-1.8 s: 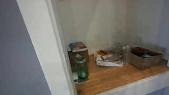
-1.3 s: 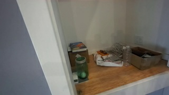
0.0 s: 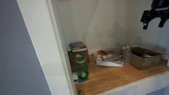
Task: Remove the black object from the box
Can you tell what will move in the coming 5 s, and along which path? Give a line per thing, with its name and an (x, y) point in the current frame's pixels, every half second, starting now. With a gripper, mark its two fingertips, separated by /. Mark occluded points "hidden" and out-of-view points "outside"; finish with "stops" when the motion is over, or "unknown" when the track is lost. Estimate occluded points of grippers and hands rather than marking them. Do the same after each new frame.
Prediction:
gripper: (160, 27)/(146, 30) (152, 27)/(140, 29) (148, 33)/(138, 35) (147, 38)/(137, 40) (146, 38)/(137, 40) (143, 44)/(134, 46) (142, 47)/(133, 49) (140, 49)/(132, 51) (140, 50)/(132, 53) (140, 51)/(133, 54) (138, 51)/(134, 53)

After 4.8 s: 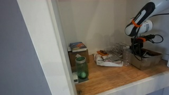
black rectangular object: (138, 53) (138, 48) (136, 45) (131, 42) (125, 40) (122, 40) (120, 41) (110, 46) (106, 49) (107, 51) (108, 53)
gripper: (139, 52)/(134, 54) (138, 48)/(134, 49) (137, 45)/(133, 46) (132, 44)/(128, 45) (125, 41)/(121, 42) (120, 42)/(116, 43) (120, 43)/(116, 44) (110, 46)/(106, 47) (107, 49)/(103, 50) (110, 51)/(106, 52) (110, 53)/(107, 54)

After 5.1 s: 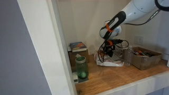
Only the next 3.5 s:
black rectangular object: (109, 53) (109, 54) (110, 55) (111, 57) stops
gripper: (111, 54)/(107, 54) (111, 55)/(107, 56) (111, 56)/(106, 57) (112, 52)/(105, 54) (113, 48)/(106, 50) (114, 42)/(107, 45) (121, 40)/(114, 42) (127, 39)/(119, 42)

